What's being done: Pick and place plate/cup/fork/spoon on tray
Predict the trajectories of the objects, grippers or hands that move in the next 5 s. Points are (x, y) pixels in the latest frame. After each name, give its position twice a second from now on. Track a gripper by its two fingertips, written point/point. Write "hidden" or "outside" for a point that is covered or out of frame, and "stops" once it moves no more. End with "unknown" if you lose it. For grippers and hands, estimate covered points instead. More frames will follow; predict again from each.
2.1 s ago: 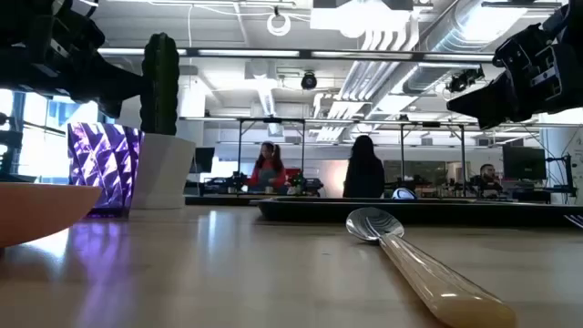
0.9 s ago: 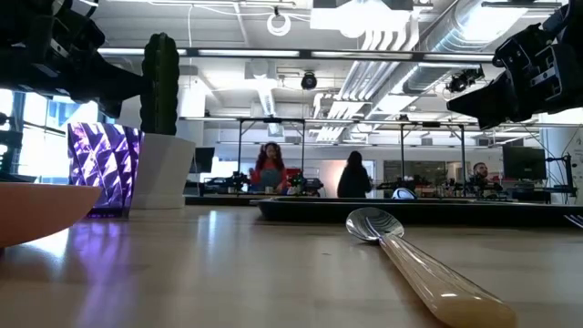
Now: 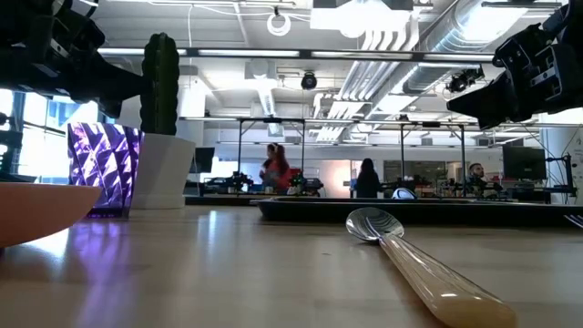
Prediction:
terracotta plate: (23, 213) (23, 213) (23, 213) (23, 213) (23, 213) (23, 213) (23, 213) (23, 213) (27, 201) (46, 141) (65, 81)
robot's left gripper: (154, 86)/(154, 86) (154, 86)/(154, 86) (157, 71)/(157, 70) (157, 60)/(157, 60) (149, 51)/(147, 49) (149, 33)/(144, 26) (83, 55)/(73, 42) outside outside outside outside
robot's right gripper: (451, 107)/(450, 107) (451, 107)/(450, 107) (451, 107)/(450, 107) (447, 96)/(447, 97) (439, 91)/(439, 92) (445, 78)/(444, 79) (449, 42)/(448, 43) (424, 60)/(424, 61) (422, 65)/(417, 77) (422, 58)/(417, 72) (423, 55)/(417, 70)

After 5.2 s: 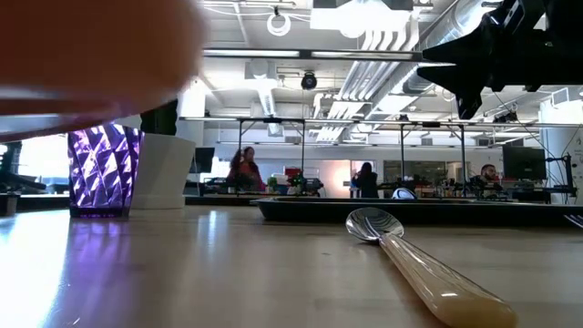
terracotta plate: (73, 56) (178, 93) (283, 130) (352, 159) (368, 177) (381, 191) (382, 197) stops
robot's left gripper: (70, 117)/(69, 117) (256, 88)/(257, 88) (278, 119)/(278, 119) (307, 148)/(307, 148) (318, 172)/(318, 172) (318, 175)/(323, 174) (305, 141)/(310, 141) (272, 109)/(273, 110) (261, 121)/(262, 121) (263, 136)/(264, 136) (203, 88)/(205, 89)
robot's right gripper: (423, 54)/(417, 70) (421, 56)/(416, 72) (409, 48)/(411, 58) (414, 36)/(417, 45) (424, 50)/(428, 57) (422, 57)/(426, 63) (418, 69)/(426, 71) (387, 92)/(396, 96) (384, 131)/(395, 135) (361, 127)/(370, 130) (298, 104)/(304, 112)

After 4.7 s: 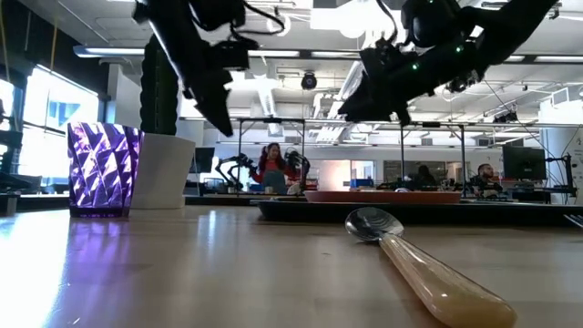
purple faceted cup: (103, 169) (103, 169) (103, 169) (101, 170) (89, 171) (98, 181) (100, 185) (94, 184) (88, 184) (81, 183) (83, 183)
robot's left gripper: (229, 134)/(230, 135) (173, 68)/(176, 68) (129, 103)/(131, 104) (108, 103)/(110, 103) (110, 101)/(112, 101) (111, 105)/(113, 105) (95, 133)/(98, 134) (101, 123)/(104, 123) (116, 97)/(118, 96) (174, 92)/(177, 91) (231, 85)/(238, 77)
robot's right gripper: (336, 113)/(342, 119) (256, 102)/(263, 109) (163, 87)/(172, 95) (128, 132)/(150, 141) (156, 182)/(170, 185) (157, 177)/(164, 179) (184, 211)/(194, 214) (191, 173)/(198, 177) (214, 163)/(218, 168) (314, 88)/(317, 99) (378, 90)/(378, 104)

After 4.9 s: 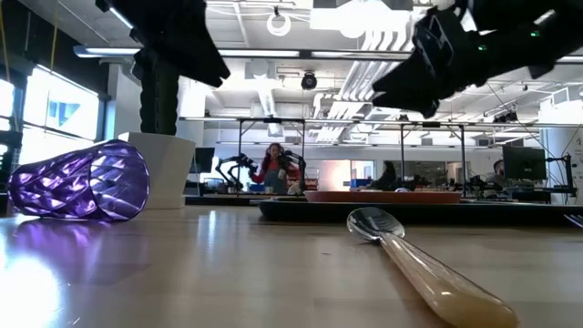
purple faceted cup: (83, 183) (82, 183) (83, 183) (75, 183) (51, 177) (79, 161) (182, 133) (243, 100) (290, 115) (294, 147) (298, 169)
robot's left gripper: (225, 83)/(231, 76) (222, 117)/(230, 115) (166, 149)/(175, 155) (129, 140)/(134, 148) (92, 155)/(93, 158) (120, 149)/(120, 150) (215, 96)/(215, 96) (254, 62)/(255, 62) (290, 93)/(291, 93) (295, 133)/(295, 133) (288, 160)/(288, 160)
robot's right gripper: (373, 88)/(372, 103) (379, 89)/(380, 102) (383, 104)/(385, 115) (382, 104)/(385, 114) (382, 104)/(384, 114) (382, 103)/(384, 113) (392, 85)/(392, 96) (431, 79)/(432, 91) (431, 77)/(433, 88) (440, 104)/(447, 109) (441, 105)/(447, 110)

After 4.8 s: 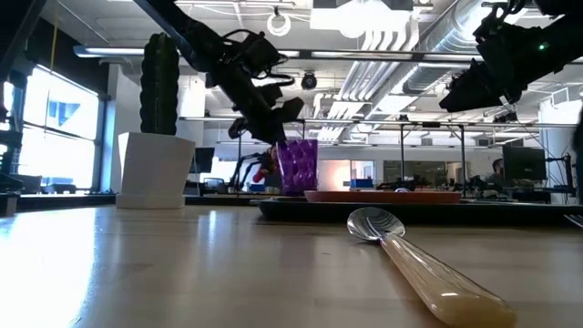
robot's left gripper: (286, 148)/(287, 148) (288, 160)/(290, 160) (286, 137)/(293, 136) (300, 119)/(305, 119) (288, 119)/(294, 120) (284, 127)/(290, 128) (332, 120)/(338, 115) (348, 142)/(353, 136) (341, 182)/(348, 176) (339, 184)/(345, 179) (370, 210)/(383, 201)
robot's right gripper: (441, 105)/(447, 110) (441, 105)/(446, 111) (442, 105)/(445, 112) (438, 127)/(445, 131) (438, 182)/(445, 179) (458, 194)/(466, 188) (443, 169)/(454, 165) (405, 97)/(413, 103) (394, 71)/(399, 85) (397, 85)/(403, 98) (399, 90)/(405, 103)

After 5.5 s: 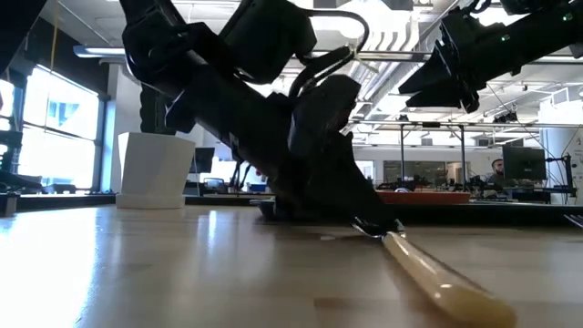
spoon with wooden handle: (434, 272) (406, 182) (407, 109) (415, 102) (418, 100) (418, 101) (414, 105) (409, 110) (450, 144) (473, 171) (488, 186)
robot's left gripper: (381, 239)/(387, 236) (382, 117)/(383, 116) (374, 57)/(375, 56) (381, 49)/(381, 48) (381, 51)/(381, 51) (381, 51)/(382, 50) (378, 55)/(379, 54) (377, 63)/(378, 62) (280, 77)/(291, 74) (191, 128)/(198, 126) (187, 112)/(193, 109)
robot's right gripper: (399, 91)/(405, 103) (408, 104)/(412, 121) (417, 83)/(416, 107) (409, 72)/(406, 95) (400, 80)/(399, 91) (394, 76)/(394, 82) (394, 76)/(393, 82) (386, 92)/(386, 93) (427, 130)/(427, 130) (465, 168)/(465, 168) (475, 185)/(475, 185)

